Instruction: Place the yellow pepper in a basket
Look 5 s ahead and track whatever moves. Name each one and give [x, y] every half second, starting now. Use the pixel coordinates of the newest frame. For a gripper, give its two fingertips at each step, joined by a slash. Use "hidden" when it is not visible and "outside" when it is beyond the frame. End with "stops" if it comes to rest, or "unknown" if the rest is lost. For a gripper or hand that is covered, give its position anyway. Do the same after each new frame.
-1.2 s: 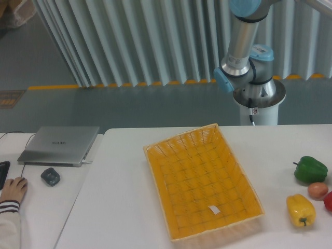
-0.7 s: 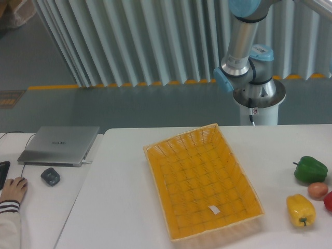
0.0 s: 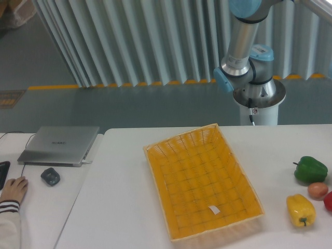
yellow bell pepper: [301, 210] [301, 210] [301, 210] [301, 210] [301, 210] [301, 210] [301, 210] [301, 210] [301, 210] [300, 209] [291, 198]
gripper: outside outside outside outside/[308, 190] [326, 198]/[291, 196] [317, 205]/[283, 204] [324, 203]/[290, 203] [321, 206]/[287, 205] [318, 211]/[285, 210] [310, 213]/[293, 212] [307, 200]/[289, 197]

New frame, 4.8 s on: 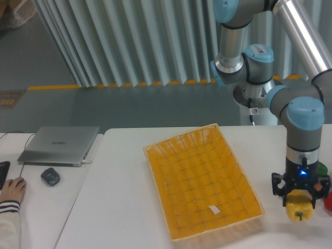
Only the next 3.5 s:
yellow bell pepper: [299, 204] [282, 191] [248, 185] [222, 181] [204, 177] [200, 173] [203, 172] [203, 172]
gripper: [309, 208]/[291, 207] [294, 195]/[277, 190] [255, 190]/[242, 181] [224, 185]/[213, 176] [228, 189]/[209, 173] [241, 190]/[220, 176] [251, 193]/[230, 178] [255, 192]/[234, 177]

